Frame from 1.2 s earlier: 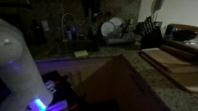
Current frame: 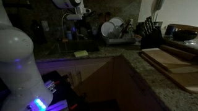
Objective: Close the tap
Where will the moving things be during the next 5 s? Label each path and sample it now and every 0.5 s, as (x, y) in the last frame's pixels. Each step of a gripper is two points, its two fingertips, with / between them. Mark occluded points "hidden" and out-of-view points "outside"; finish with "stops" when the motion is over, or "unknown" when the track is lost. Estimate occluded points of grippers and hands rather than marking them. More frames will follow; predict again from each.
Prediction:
gripper: (89, 33)/(81, 33) (91, 33)/(83, 33) (82, 31)/(75, 31) (82, 32)/(75, 32) (85, 31)/(78, 30) (85, 31)/(78, 30) (85, 30)/(78, 29) (85, 30)/(79, 29) (84, 31)/(78, 30) (85, 31)/(79, 30) (85, 30)/(81, 30)

